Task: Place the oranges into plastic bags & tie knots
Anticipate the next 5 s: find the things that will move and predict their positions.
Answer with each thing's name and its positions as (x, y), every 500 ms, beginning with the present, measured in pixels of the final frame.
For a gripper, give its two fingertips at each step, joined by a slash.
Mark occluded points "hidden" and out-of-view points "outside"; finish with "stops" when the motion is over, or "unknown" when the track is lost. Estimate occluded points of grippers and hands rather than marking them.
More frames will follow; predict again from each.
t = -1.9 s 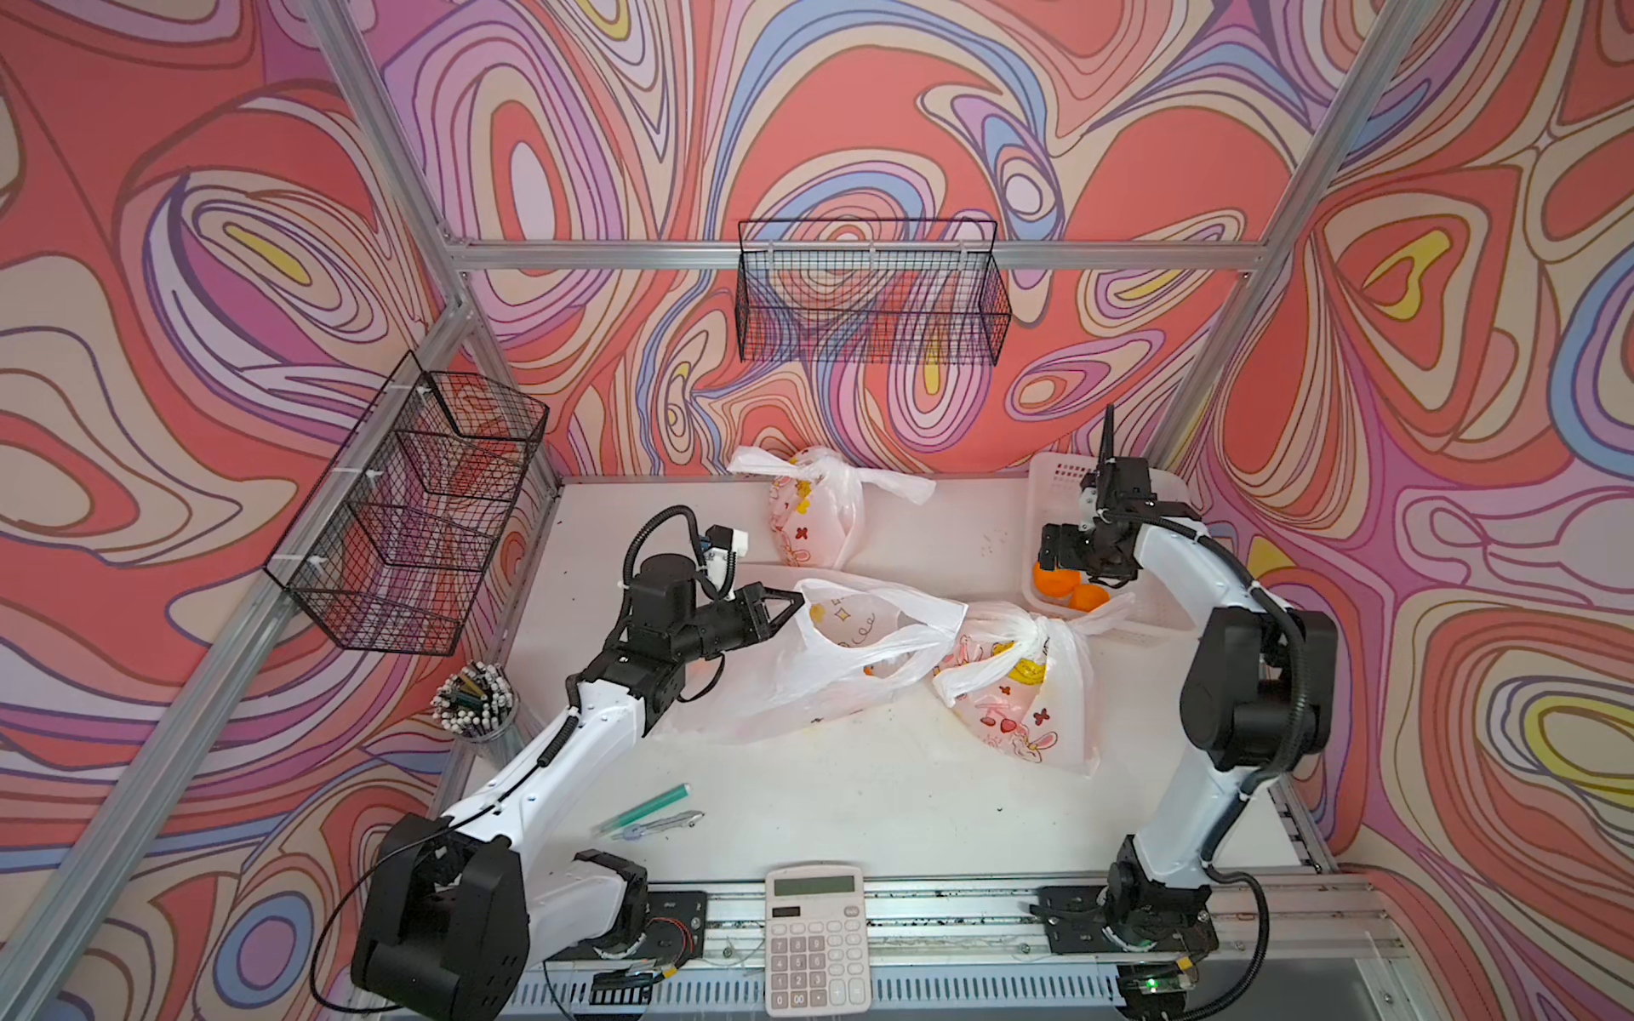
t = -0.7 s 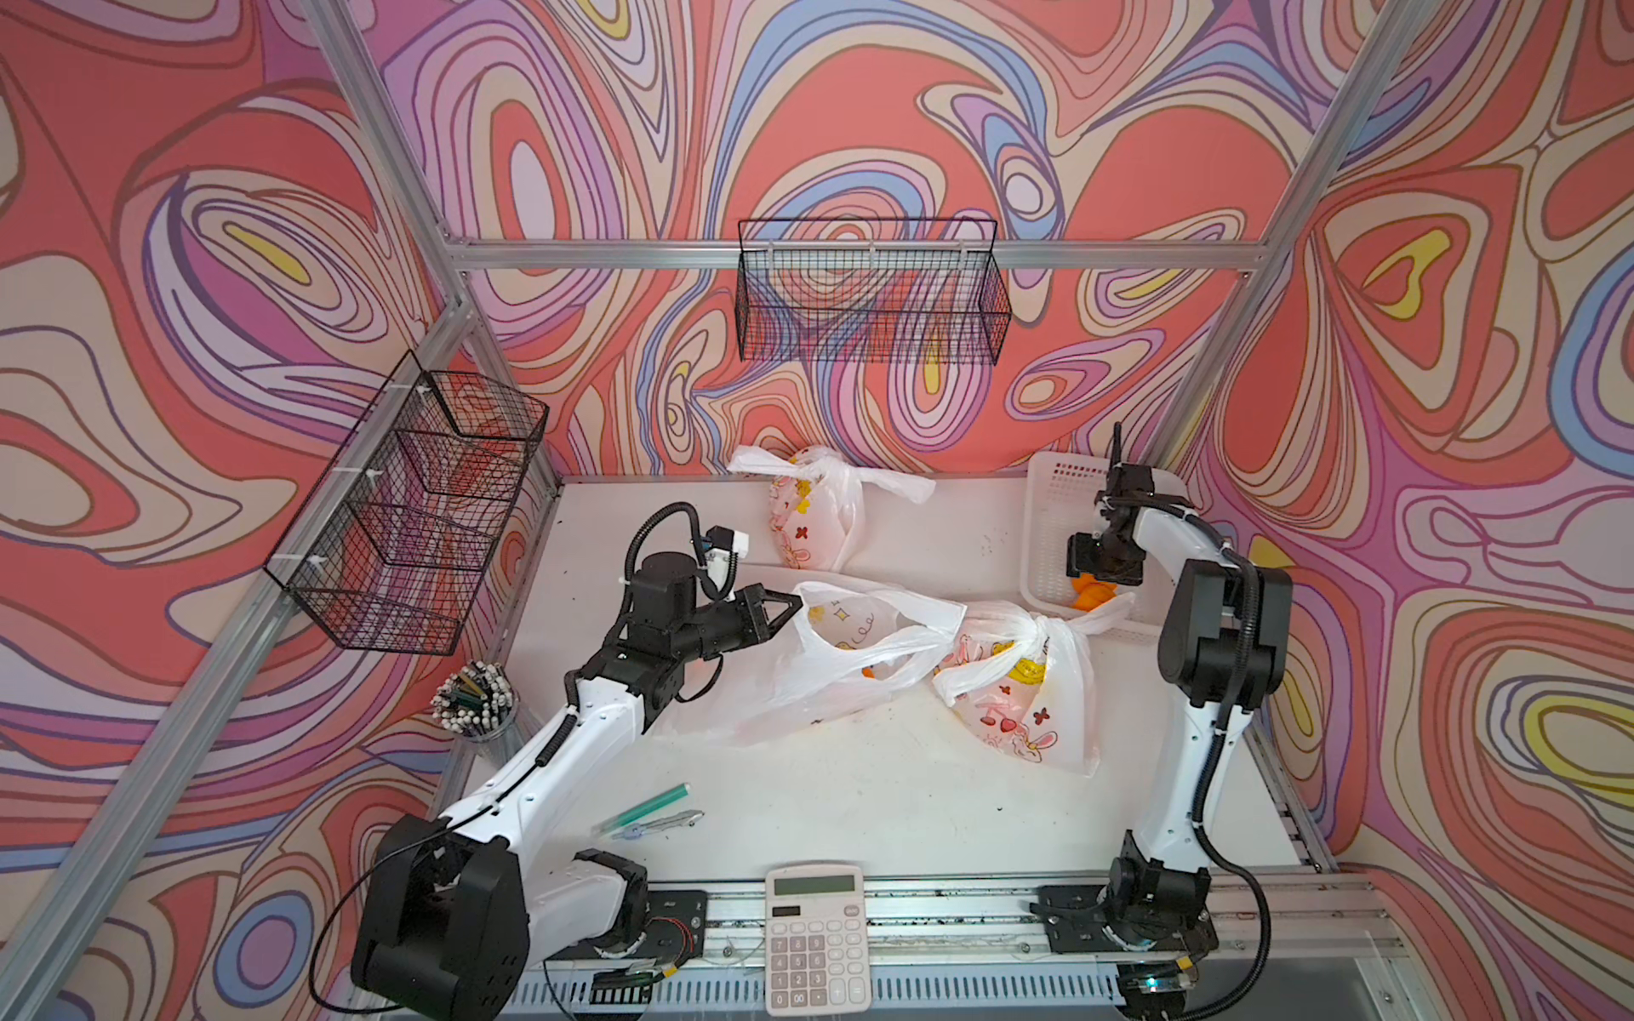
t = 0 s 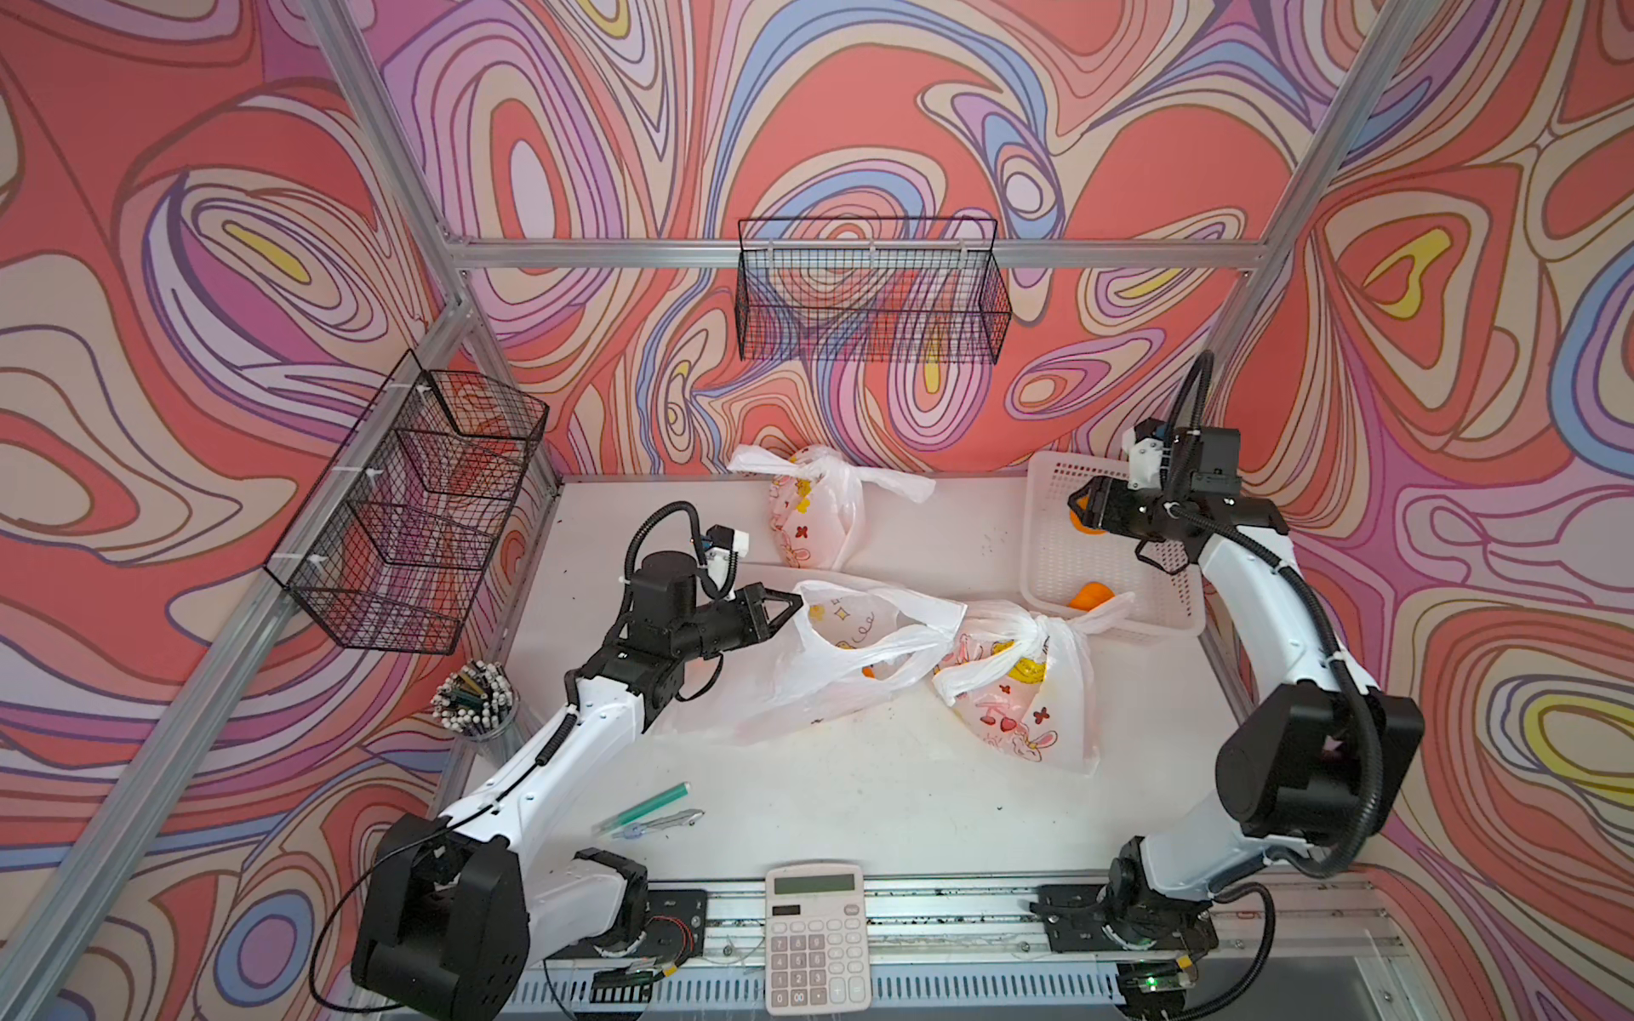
orange: (1088, 513) (977, 558) (866, 602) (820, 624) stops
orange: (1090, 600) (1090, 600) (1090, 600) (1090, 600) (1090, 600) (1090, 600) (1090, 600) (1108, 605) (1162, 624) (1171, 613) (1099, 580)
white perforated plastic basket: (1111, 539) (1111, 539) (1111, 539) (1111, 539) (1111, 539) (1111, 539) (1111, 539) (1115, 541) (1133, 553) (1142, 560) (1144, 562)
robot's right gripper: (1069, 502)/(1104, 510) (870, 580)/(896, 574) (817, 628)/(848, 622) (796, 624)/(836, 615) (814, 586)/(854, 574) (1057, 520)/(1119, 533) (1066, 579)/(1123, 593) (1081, 603)/(1130, 614) (1147, 621)/(1196, 638) (1154, 619)/(1185, 630) (1116, 529)/(1141, 539)

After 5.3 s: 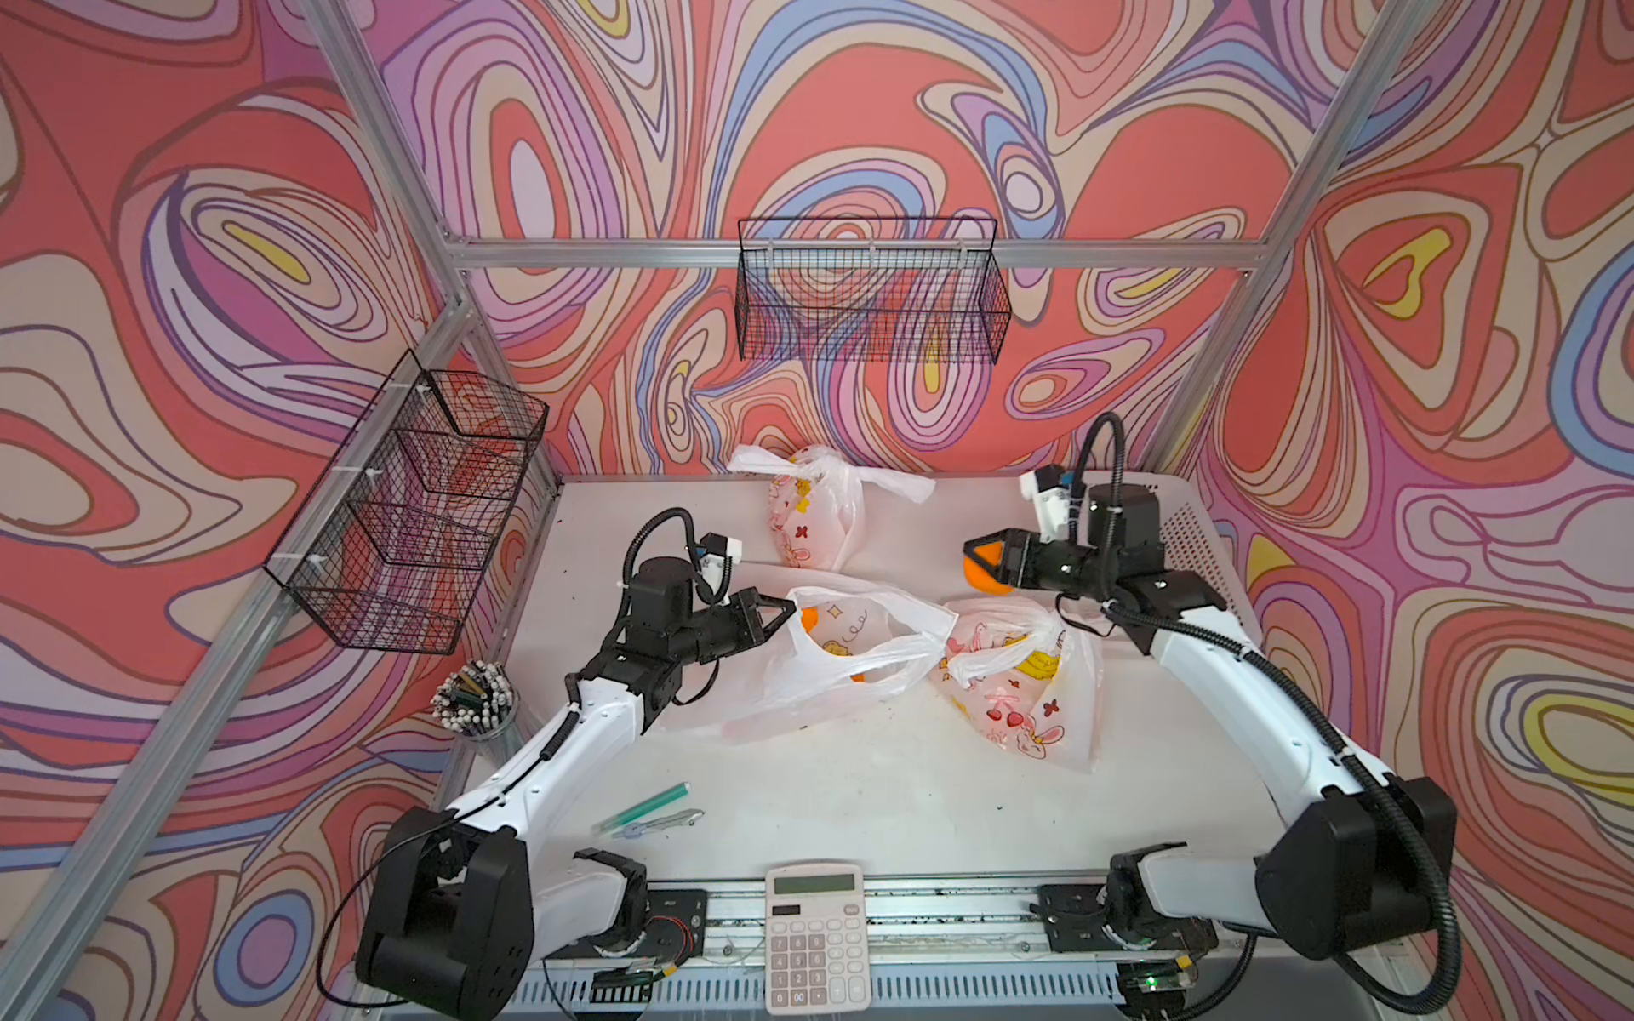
orange: (817, 630) (813, 633) (809, 636) (809, 647) (814, 664) (814, 664) (814, 664) hidden hidden hidden hidden
orange: (985, 567) (917, 590) (848, 614) (814, 644) (827, 676) stops
white printed plastic bag: (814, 653) (808, 657) (801, 661) (799, 663) (805, 661) (807, 661) (807, 661) (799, 659) (787, 656) (776, 656) (774, 654)
robot's left gripper: (793, 608)/(793, 608) (792, 605)/(792, 605) (781, 605)/(781, 605) (781, 616)/(781, 616) (785, 631)/(785, 631) (787, 629)/(787, 629) (787, 628)/(787, 628) (779, 604)/(803, 613) (861, 692)/(892, 751) (892, 720)/(910, 793) (897, 730)/(899, 738)
robot's right gripper: (965, 547)/(985, 550) (826, 623)/(848, 618) (774, 659)/(803, 652) (781, 641)/(814, 632) (814, 616)/(855, 604) (910, 638)/(959, 634) (907, 649)/(929, 649) (924, 615)/(924, 615) stops

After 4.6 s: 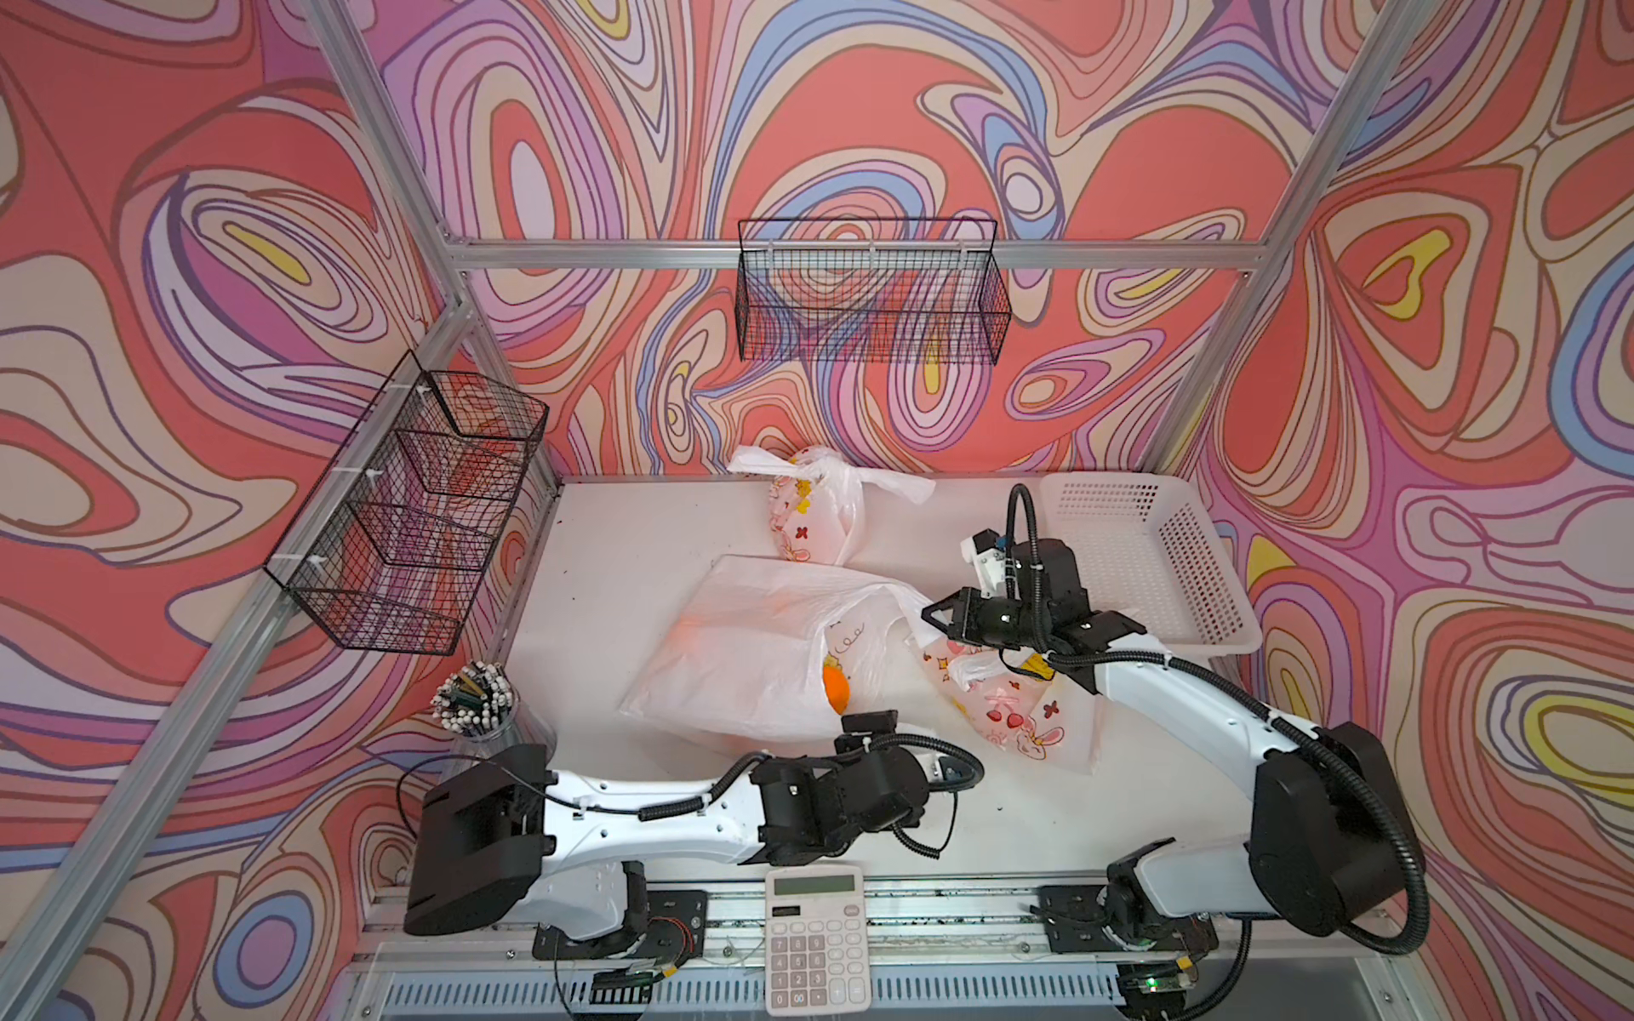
white printed plastic bag: (774, 656) (774, 653) (798, 633) (812, 631) (810, 650) stops
robot's left gripper: (896, 714)/(912, 780) (896, 723)/(896, 723) (789, 580)/(789, 580) (740, 533)/(741, 533) (718, 552)/(719, 552) (715, 547)/(715, 547) (716, 548)/(717, 548) (720, 551)/(720, 551) (664, 572)/(725, 583) (686, 604)/(741, 607) (719, 584)/(751, 585)
robot's right gripper: (924, 612)/(924, 612) (919, 601)/(919, 601) (911, 526)/(911, 526) (920, 477)/(920, 477) (949, 462)/(970, 455) (907, 555)/(931, 510) (856, 572)/(864, 517) (811, 565)/(811, 545) (835, 537)/(835, 537) stops

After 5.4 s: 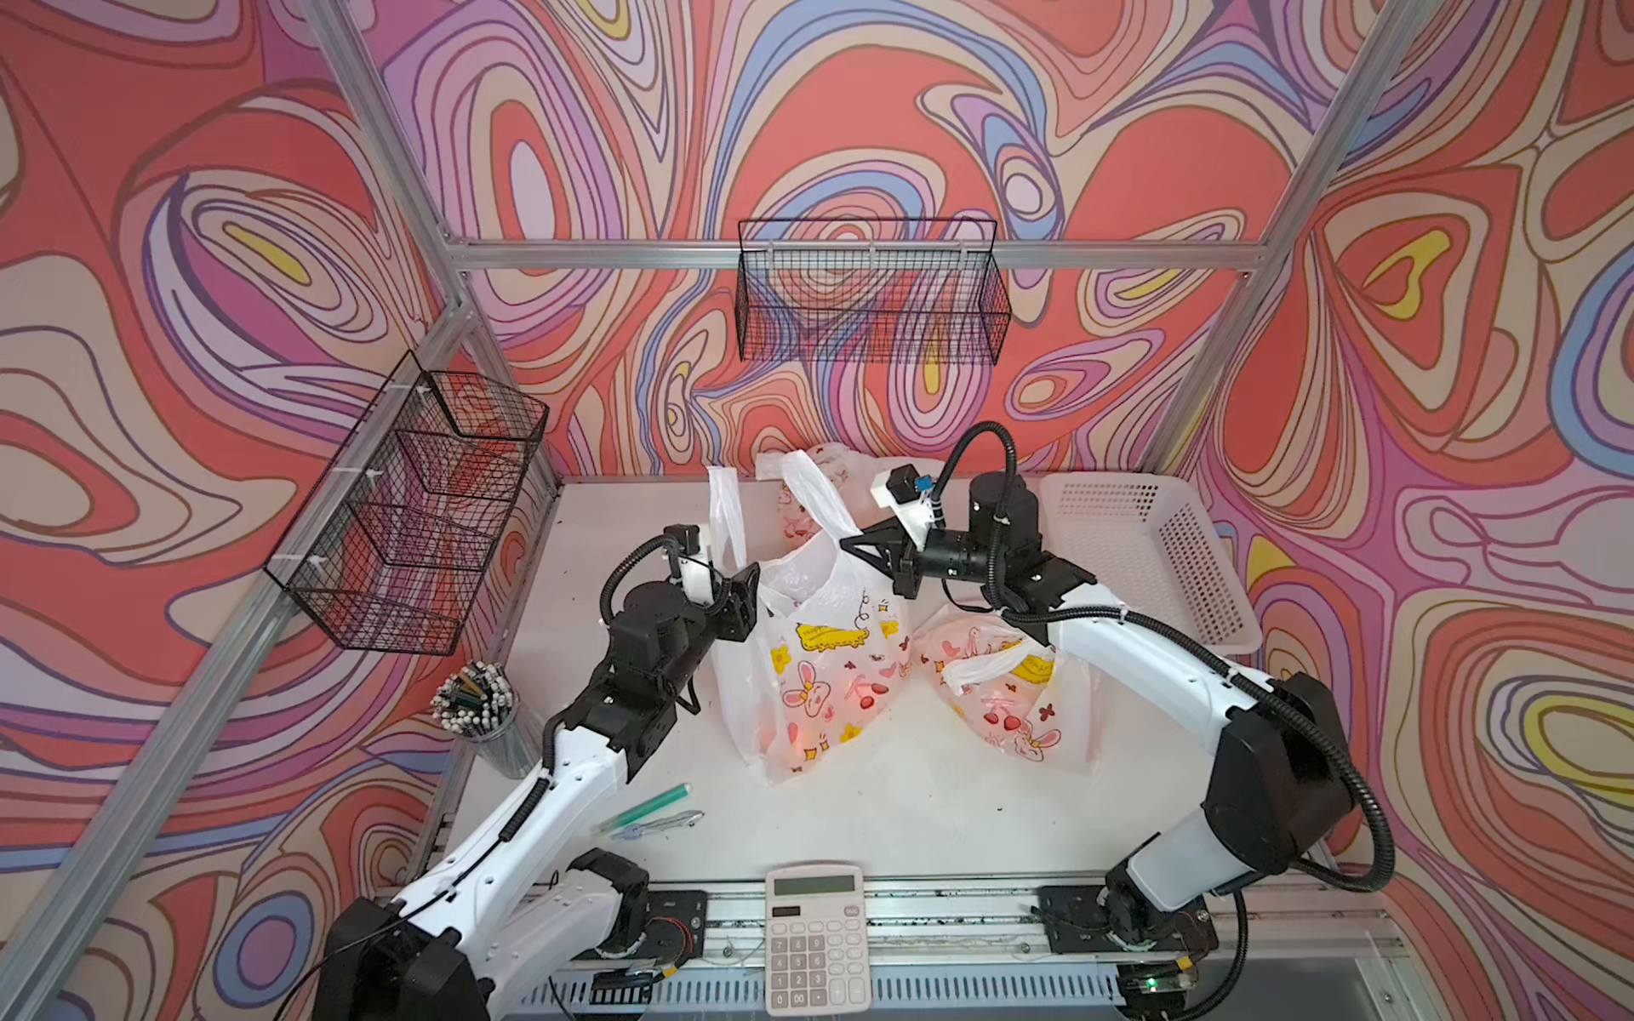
white printed plastic bag: (812, 651) (826, 660) (840, 669) stops
robot's left gripper: (721, 562)/(757, 566) (763, 559)/(766, 560) (828, 593)/(828, 593) (842, 619)/(842, 619) (847, 617)/(850, 629) (852, 608)/(855, 628) (855, 613)/(856, 615) (852, 616)/(852, 616) (850, 617)/(850, 617) (844, 603)/(844, 604) (840, 605)/(840, 605)
robot's right gripper: (841, 542)/(841, 542) (861, 559)/(861, 559) (916, 605)/(916, 605) (900, 615)/(900, 615) (896, 631)/(896, 631) (887, 634)/(887, 634) (886, 630)/(886, 630) (911, 598)/(918, 546) (871, 571)/(868, 542) (892, 609)/(892, 609) (912, 514)/(916, 491)

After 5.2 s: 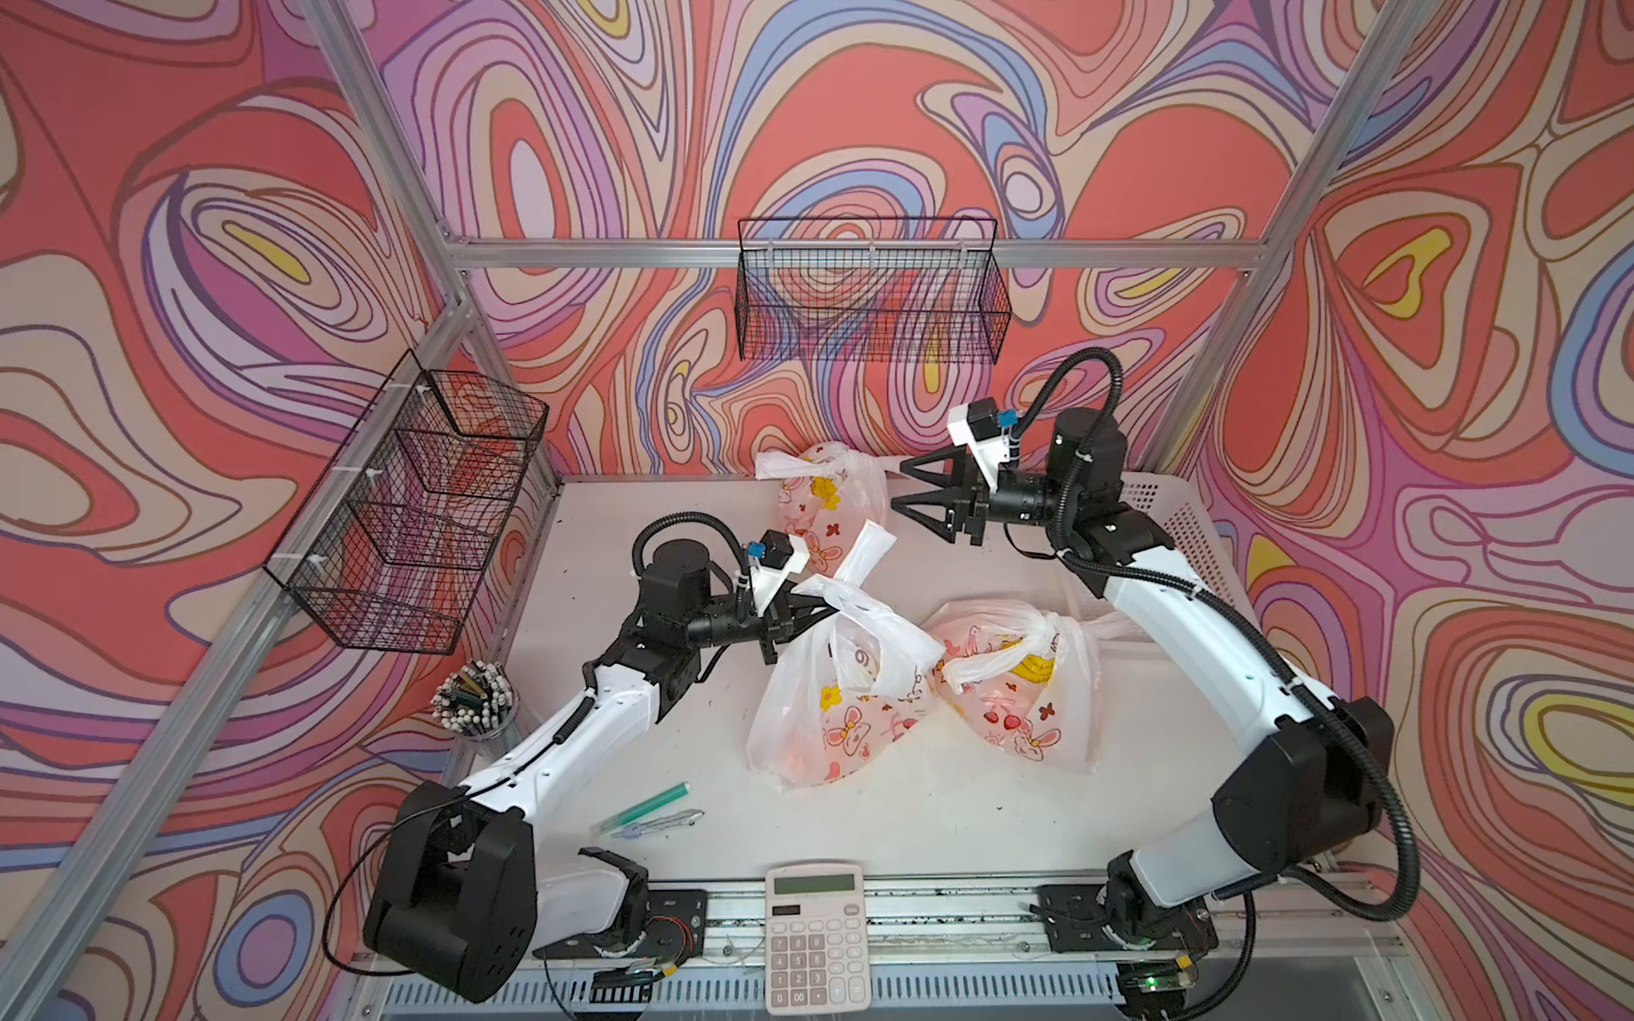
robot's left gripper: (840, 605)/(841, 605) (840, 607)/(840, 607) (839, 608)/(839, 609) (839, 608)/(839, 608) (830, 601)/(834, 608) (839, 618)/(839, 618) (843, 623)/(843, 623) (791, 594)/(814, 622) (784, 598)/(804, 588) (835, 603)/(842, 586) (836, 593)/(839, 582)
robot's right gripper: (892, 502)/(900, 469) (860, 552)/(863, 515) (849, 631)/(844, 588) (842, 637)/(843, 611) (848, 614)/(848, 614) (854, 589)/(854, 589) (827, 608)/(827, 608) stops

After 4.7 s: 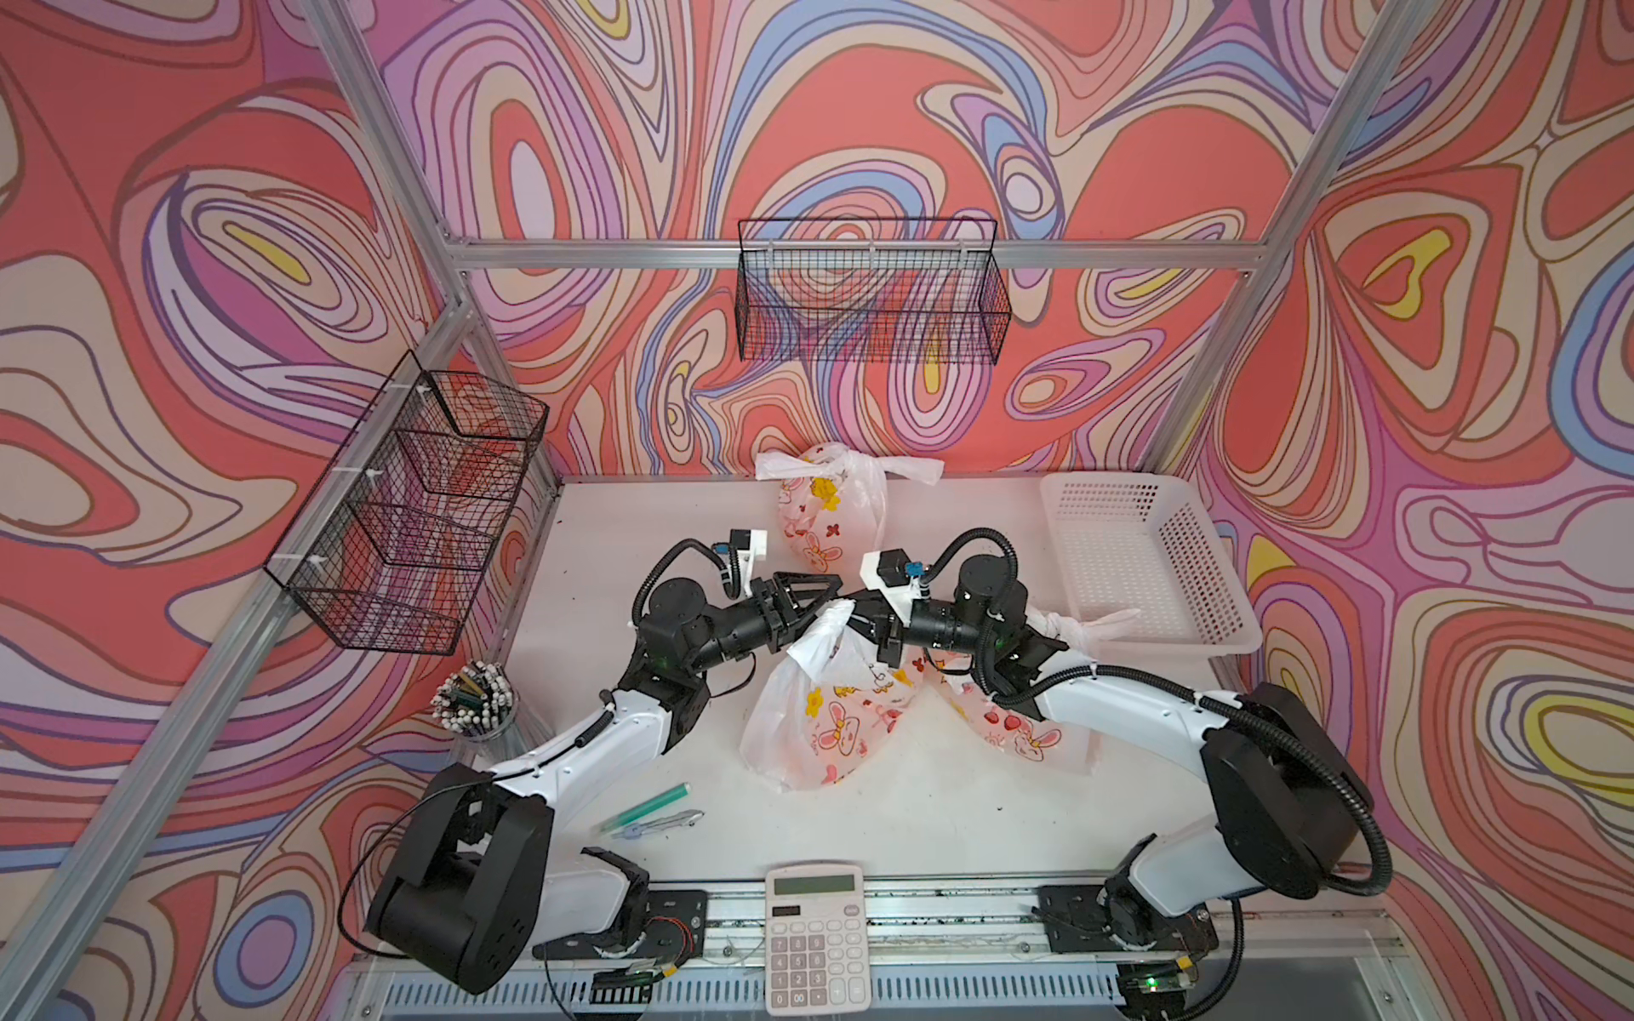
white printed plastic bag: (827, 697) (827, 697) (827, 697) (827, 697) (827, 697) (826, 695) (825, 692) (824, 691) (822, 684) (820, 664) (809, 643)
robot's left gripper: (837, 594)/(841, 582) (833, 597)/(837, 582) (841, 609)/(846, 594) (839, 599)/(842, 593) (834, 592)/(834, 591) (816, 596)/(816, 596) (798, 599)/(798, 599) (795, 600)/(795, 600) (789, 600)/(789, 600) (788, 524)/(788, 524) (752, 551)/(752, 551)
robot's right gripper: (822, 607)/(822, 607) (832, 607)/(832, 607) (830, 602)/(830, 602) (829, 602)/(829, 602) (829, 604)/(829, 604) (860, 645)/(884, 600) (792, 712)/(818, 661) (763, 677)/(786, 647) (791, 643)/(791, 643) (834, 553)/(834, 553) (861, 574)/(861, 574)

